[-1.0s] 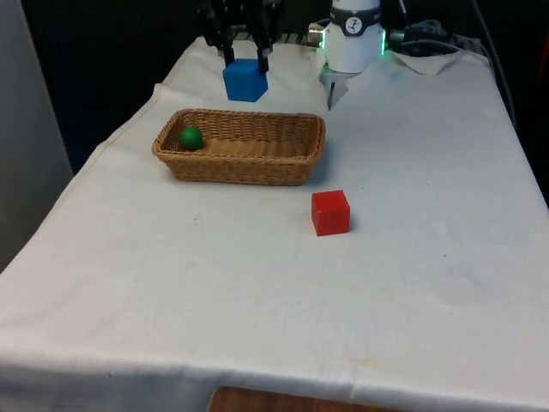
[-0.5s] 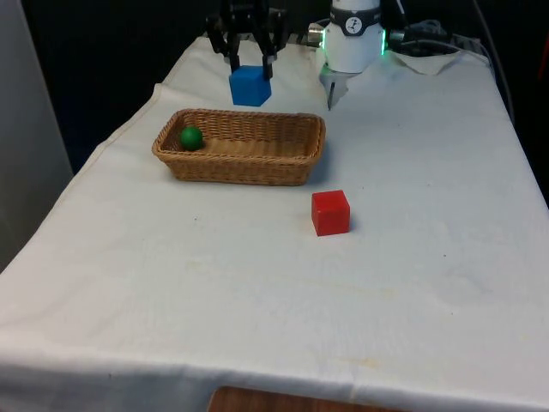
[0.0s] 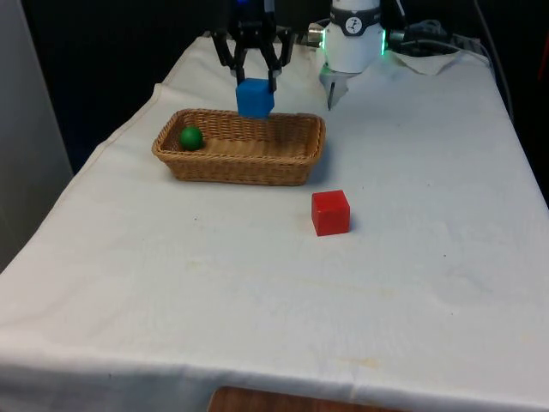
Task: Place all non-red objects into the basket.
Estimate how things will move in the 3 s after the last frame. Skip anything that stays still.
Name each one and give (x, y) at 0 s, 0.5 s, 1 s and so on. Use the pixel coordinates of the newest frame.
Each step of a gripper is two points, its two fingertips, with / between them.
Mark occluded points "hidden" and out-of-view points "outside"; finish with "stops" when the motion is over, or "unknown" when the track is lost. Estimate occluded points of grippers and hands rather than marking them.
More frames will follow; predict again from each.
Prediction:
blue cube: (255, 98) (266, 112) (267, 124) (265, 137) stops
black gripper: (241, 87)/(273, 92) (252, 100)/(283, 106) (254, 113)/(284, 119) (247, 119)/(289, 123) (243, 117)/(291, 121) (243, 110)/(295, 112) (244, 105)/(298, 105)

